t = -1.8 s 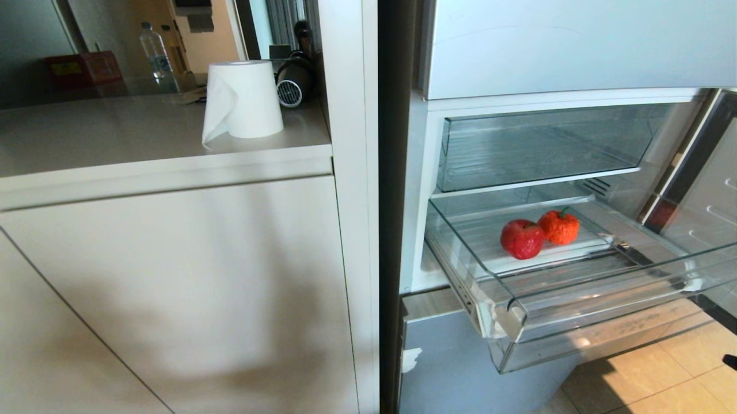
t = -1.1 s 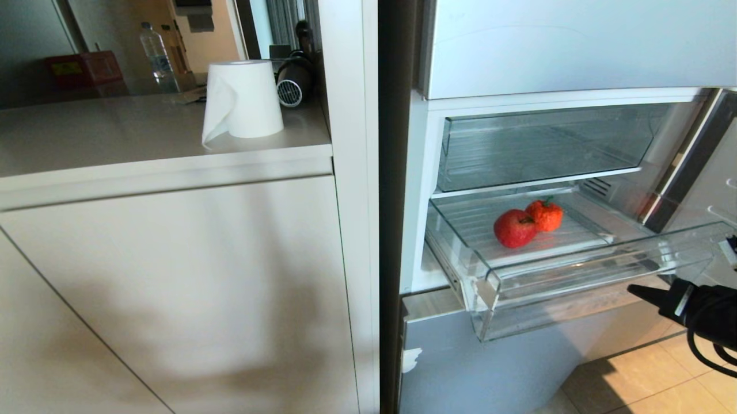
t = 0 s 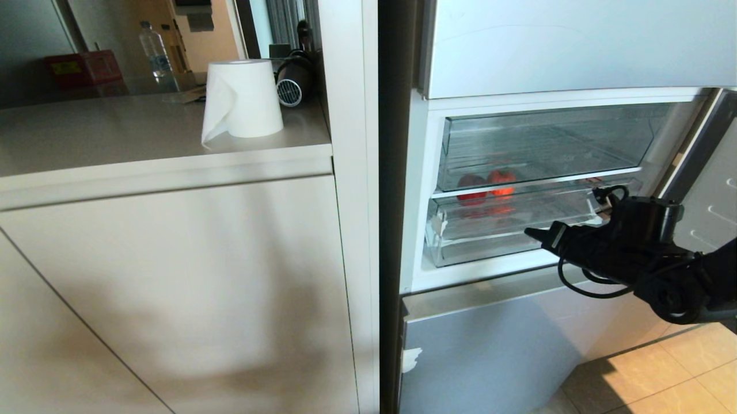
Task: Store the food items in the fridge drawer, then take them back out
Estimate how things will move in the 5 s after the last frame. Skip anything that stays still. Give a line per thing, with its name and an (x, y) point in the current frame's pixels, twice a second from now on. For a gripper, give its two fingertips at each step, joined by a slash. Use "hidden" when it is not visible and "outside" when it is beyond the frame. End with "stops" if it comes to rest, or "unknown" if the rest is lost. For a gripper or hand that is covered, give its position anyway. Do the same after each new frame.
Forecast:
right gripper: (524, 231)/(529, 230) (516, 227)/(521, 225) (551, 241)/(556, 238) outside outside outside outside outside outside outside outside

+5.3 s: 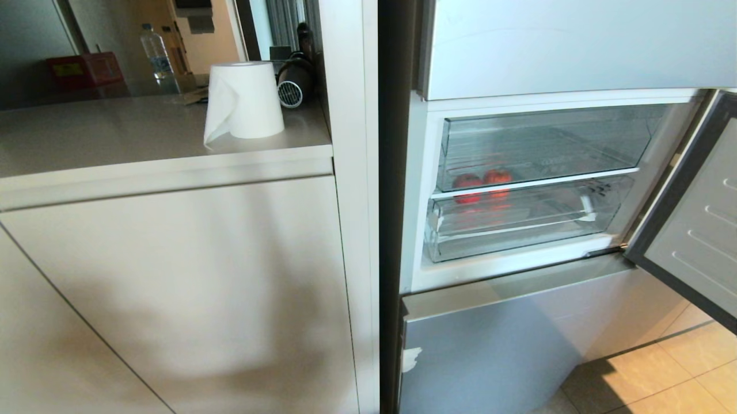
clear plastic fridge drawer: (524, 214) (438, 205) (344, 208) (330, 209) stops
red apple: (469, 189) (394, 186) (310, 191) (297, 193) stops
orange bell pepper: (499, 182) (422, 178) (339, 180) (326, 181) stops
silver fridge door: (706, 205) (662, 200) (606, 194) (594, 193) (594, 193) (594, 193) (594, 193) (594, 193) (596, 201) (595, 222) (576, 237)

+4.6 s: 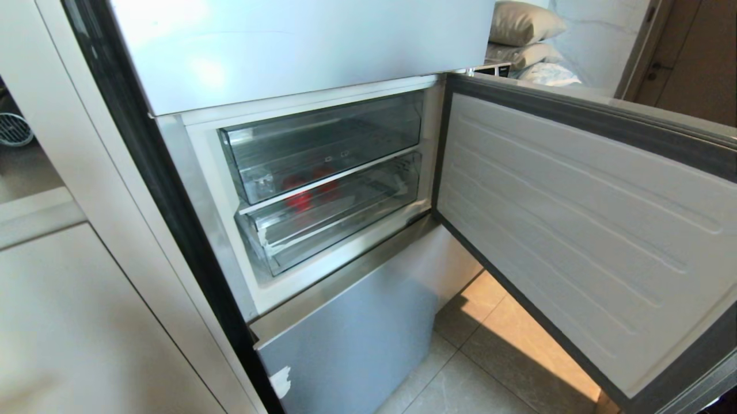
silver fridge door: (594, 227) (572, 239) (541, 249) (451, 233) (361, 218) (320, 201) stops
right gripper: outside outside outside outside (388, 168)/(391, 166) (387, 183)/(391, 180) (531, 239)/(536, 234) outside outside outside outside

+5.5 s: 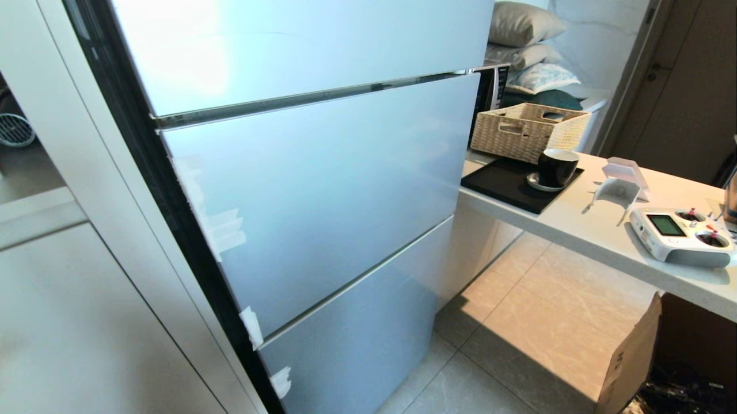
silver fridge door: (318, 199) (318, 199) (318, 199) (318, 199) (320, 199) (322, 199) (324, 202) (335, 211) (353, 222) (478, 242) (577, 238)
left gripper: outside outside (146, 199)/(149, 205) (182, 186)/(184, 192) (191, 184)/(193, 190) (198, 183)/(200, 189) (204, 202)/(206, 208) (228, 232)/(230, 238) (264, 269)/(267, 275) (247, 275)/(250, 282) (144, 257)/(147, 264)

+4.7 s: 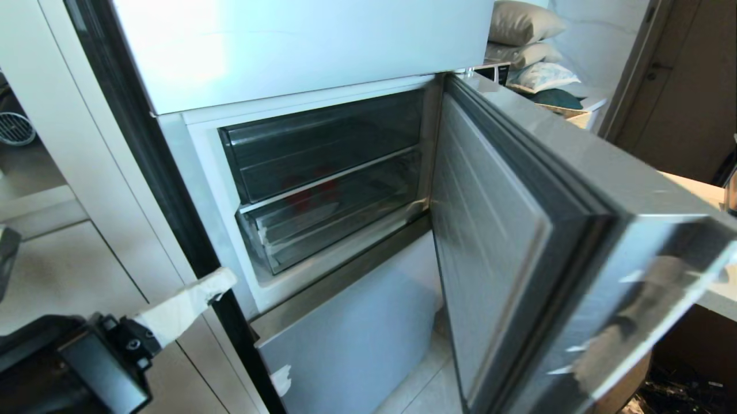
clear plastic fridge drawer: (330, 209) (330, 209) (330, 209) (330, 209) (330, 209) (333, 209) (373, 205) (475, 210) (550, 220) (593, 229) (630, 237)
red apple: (297, 193) (297, 193) (297, 193) (297, 193) (297, 193) (300, 193) (336, 188) (425, 187) (491, 192) (529, 197) (562, 202)
orange bell pepper: (326, 181) (326, 181) (326, 181) (326, 181) (326, 181) (328, 180) (364, 177) (454, 180) (523, 187) (563, 194) (599, 200)
silver fridge door: (555, 252) (594, 226) (597, 198) (597, 198) (597, 198) (598, 198) (627, 200) (680, 206) hidden hidden hidden
left gripper: (229, 274)/(233, 281) (76, 255)/(80, 262) (26, 401)/(30, 408) outside outside outside outside outside outside outside outside

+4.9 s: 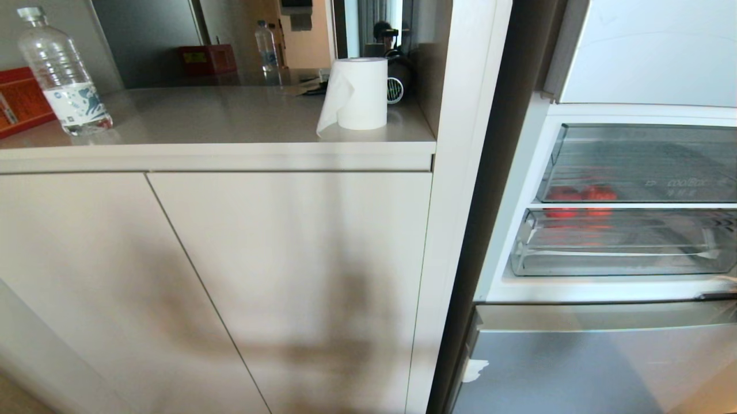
clear plastic fridge drawer: (630, 237) (630, 237) (630, 237) (630, 237) (630, 237) (630, 237) (630, 237) (630, 237) (633, 243) (641, 257) (647, 268)
red apple: (562, 202) (562, 202) (562, 202) (562, 202) (562, 202) (562, 202) (562, 202) (562, 202) (567, 208) (580, 221) (593, 233)
orange bell pepper: (599, 200) (599, 200) (599, 200) (599, 200) (599, 200) (599, 200) (599, 200) (599, 200) (605, 205) (620, 217) (634, 228)
right gripper: outside (652, 300)/(679, 296) (558, 259)/(597, 258) (532, 249)/(578, 249) (524, 243)/(576, 244) (516, 238)/(568, 239) (516, 237)/(553, 237) (517, 235)/(537, 235) (527, 244)/(540, 244) (546, 267)/(556, 266) (562, 291)/(573, 289)

